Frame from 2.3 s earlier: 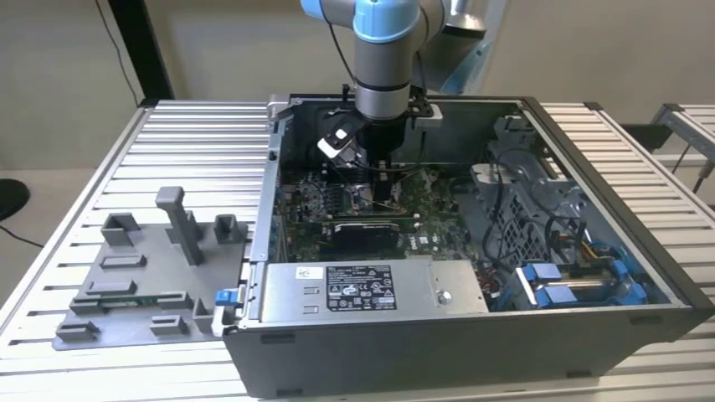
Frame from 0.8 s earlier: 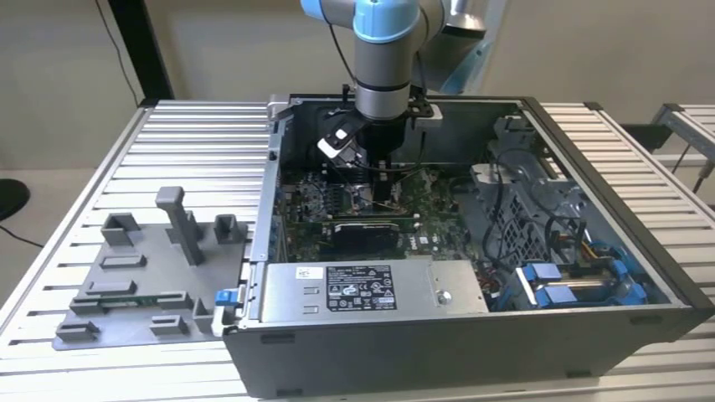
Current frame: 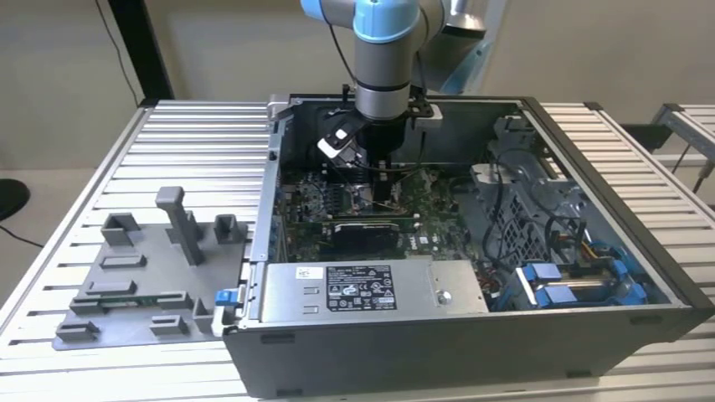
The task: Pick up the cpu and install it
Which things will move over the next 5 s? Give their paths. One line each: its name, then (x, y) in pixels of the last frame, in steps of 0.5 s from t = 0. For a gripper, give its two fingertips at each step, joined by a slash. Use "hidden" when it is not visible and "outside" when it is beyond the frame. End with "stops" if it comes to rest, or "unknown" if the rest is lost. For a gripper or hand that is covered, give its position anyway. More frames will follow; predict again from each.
gripper: (375, 201)/(375, 201) (378, 212)/(373, 180) (379, 205)/(374, 173) (381, 195)/(375, 163) (382, 184)/(376, 152) (383, 183)/(376, 150) (379, 172)/(379, 172) (377, 172)/(377, 172) (377, 172)/(377, 172) (377, 172)/(377, 172) (383, 172)/(383, 172)

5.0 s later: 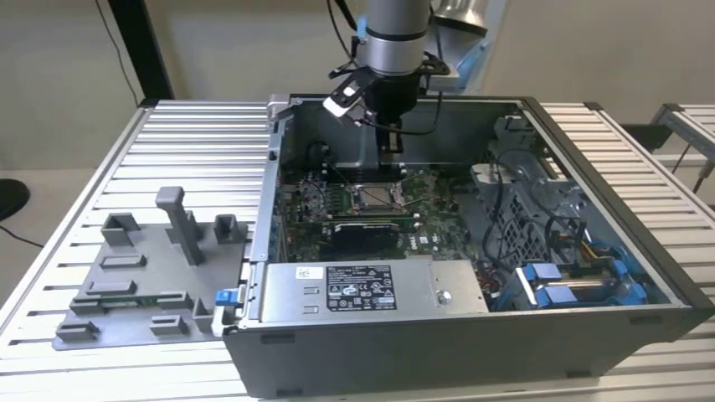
gripper: (383, 172)/(383, 172) (395, 172)/(395, 172) (407, 172)/(407, 172) (419, 172)/(419, 172) (429, 171)/(429, 171) (432, 171)/(432, 171) (437, 173)/(437, 173) (442, 174)/(442, 174) stops

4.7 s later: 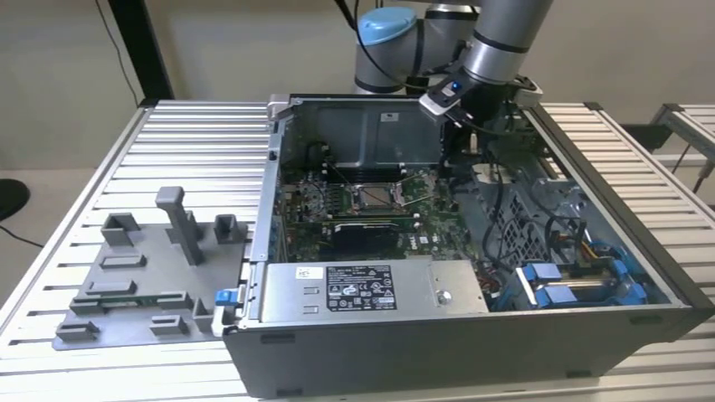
gripper: (443, 175)/(443, 175) (445, 175)/(445, 175) (444, 176)/(444, 176) (443, 180)/(443, 180) (441, 184)/(441, 184) (440, 187)/(440, 187) (437, 188)/(437, 188) stops

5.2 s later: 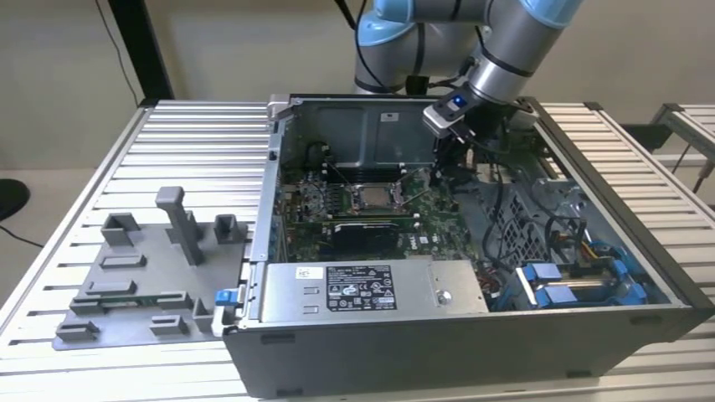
metal CPU socket retention frame: (414, 185) (412, 184) (408, 183) (405, 183) (400, 182) (394, 182) (384, 190) (377, 196) stops
gripper: (432, 185)/(432, 185) (427, 184)/(427, 184) (421, 185)/(421, 185) (414, 184)/(414, 184) (408, 184)/(408, 184) (401, 184)/(401, 184) (395, 184)/(395, 184) (389, 184)/(389, 184) (381, 184)/(381, 184) stops

